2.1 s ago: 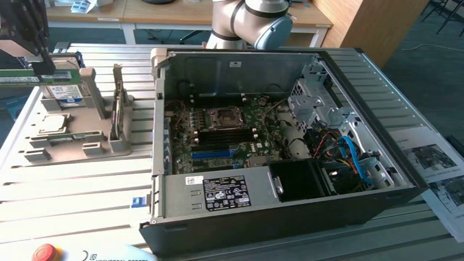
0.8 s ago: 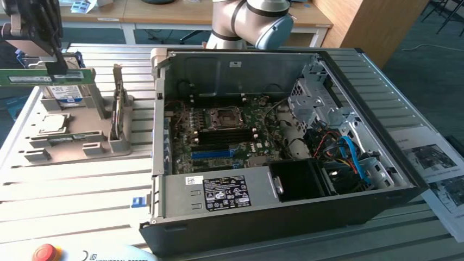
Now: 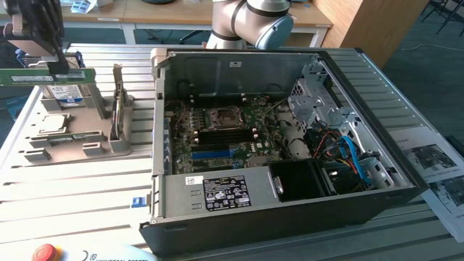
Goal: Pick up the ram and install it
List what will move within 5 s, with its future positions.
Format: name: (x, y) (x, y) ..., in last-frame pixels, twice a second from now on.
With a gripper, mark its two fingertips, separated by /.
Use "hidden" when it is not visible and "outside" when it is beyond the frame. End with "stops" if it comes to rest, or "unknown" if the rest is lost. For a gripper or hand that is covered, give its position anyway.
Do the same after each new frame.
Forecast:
green RAM stick: (44, 77) (46, 77) (48, 76) (52, 76) (59, 75) (66, 75) (72, 74) (76, 74) (79, 74) stops
gripper: (62, 74)/(61, 74) (63, 73)/(63, 74) (64, 73)/(64, 74) (69, 73)/(68, 74) (75, 73)/(75, 73) (82, 72)/(82, 73) (88, 71)/(88, 72) (91, 71)/(91, 72) (95, 71)/(95, 72) stops

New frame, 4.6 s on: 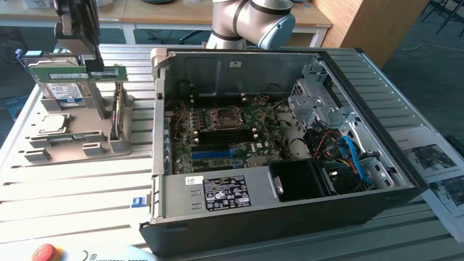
green RAM stick: (80, 74) (83, 74) (91, 74) (105, 74) (120, 74) (134, 74) (149, 74) (162, 73) (175, 73) (188, 73) (202, 73)
gripper: (96, 71)/(96, 72) (97, 71)/(97, 72) (104, 71)/(104, 72) (118, 71)/(118, 71) (133, 71)/(133, 71) (147, 70)/(147, 71) (161, 70)/(161, 71) (174, 70)/(174, 70) (188, 70)/(188, 70) (201, 69)/(201, 70) (213, 69)/(214, 70)

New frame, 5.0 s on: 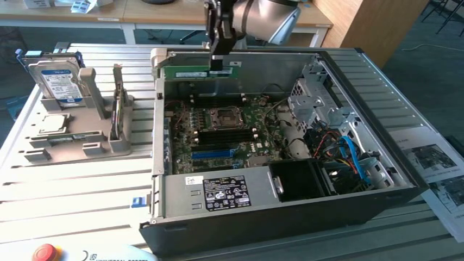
green RAM stick: (202, 73) (213, 73) (225, 73) (236, 73) (237, 73) (238, 73) (238, 75) (238, 78) (238, 81) (237, 84) (237, 85)
gripper: (213, 69)/(214, 70) (226, 69)/(226, 70) (239, 69)/(239, 69) (250, 69)/(250, 69) (252, 69)/(252, 69) (252, 69)/(252, 69) (251, 71)/(252, 71) (251, 73)/(251, 74) (250, 77)/(250, 77) stops

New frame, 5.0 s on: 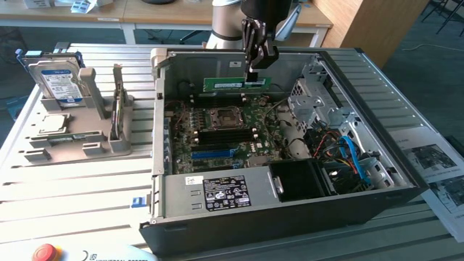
green RAM stick: (237, 85) (237, 85) (237, 86) (236, 88) (236, 90) (236, 93) (235, 95) (235, 97) (234, 99) (234, 101) (234, 103)
gripper: (249, 80)/(250, 81) (249, 80)/(250, 81) (249, 80)/(250, 81) (249, 83)/(249, 84) (248, 86)/(248, 87) (247, 89)/(248, 90) (247, 91)/(247, 92) (246, 93)/(247, 93) (246, 95)/(246, 96) (245, 97)/(246, 98) (245, 99)/(245, 100)

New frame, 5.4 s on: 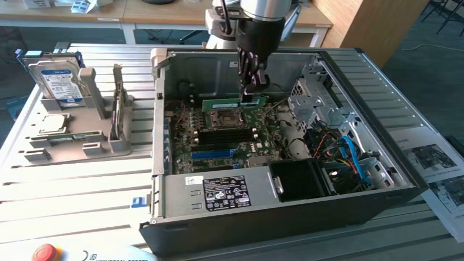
green RAM stick: (233, 104) (233, 107) (233, 109) (231, 112) (231, 115) (230, 117) (229, 120) (229, 123) (228, 125) (227, 127) (226, 129)
gripper: (244, 101)/(245, 102) (244, 104)/(244, 104) (243, 106)/(243, 107) (242, 109)/(242, 109) (241, 111)/(241, 112) (240, 114)/(241, 114) (239, 116)/(240, 117) (238, 119)/(239, 119) (237, 122)/(238, 122) (237, 124)/(237, 125) (236, 126)/(236, 127)

